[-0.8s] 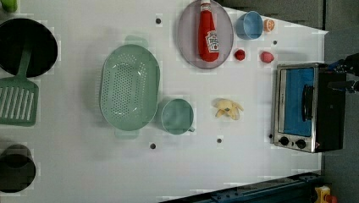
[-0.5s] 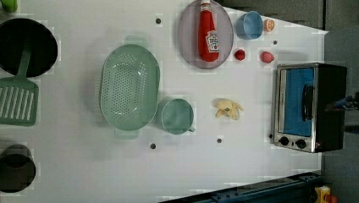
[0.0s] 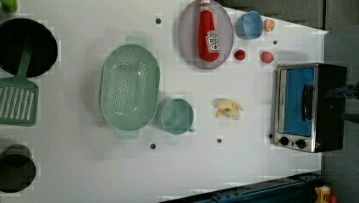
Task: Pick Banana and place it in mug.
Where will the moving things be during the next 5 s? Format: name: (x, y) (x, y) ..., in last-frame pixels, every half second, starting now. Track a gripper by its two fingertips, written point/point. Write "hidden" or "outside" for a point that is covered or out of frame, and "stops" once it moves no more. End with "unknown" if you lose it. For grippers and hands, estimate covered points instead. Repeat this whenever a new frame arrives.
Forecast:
peeled toy banana: (228, 109) (228, 109) (228, 109) (228, 109) (228, 108) (232, 104) (257, 103) (292, 100) (277, 104) (229, 116) (195, 111)
black two-finger gripper: (326, 94)/(341, 117) (267, 105)/(286, 116) (246, 106)/(260, 110) (226, 112)/(237, 111) (223, 115)/(232, 113) (228, 111)/(235, 109) (253, 112)/(259, 110) (290, 112)/(295, 109) (273, 117)/(279, 114) (225, 129)/(232, 125) (192, 122)/(199, 120)

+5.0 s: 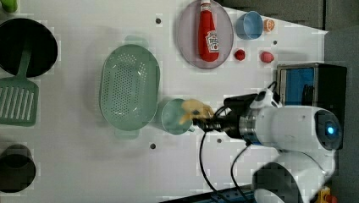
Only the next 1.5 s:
peeled toy banana: (196, 111) (186, 114) (177, 117) (177, 117)
black two-finger gripper: (193, 122)/(200, 119) (182, 126)/(192, 123) (177, 129)/(190, 125) (234, 109)/(249, 112)

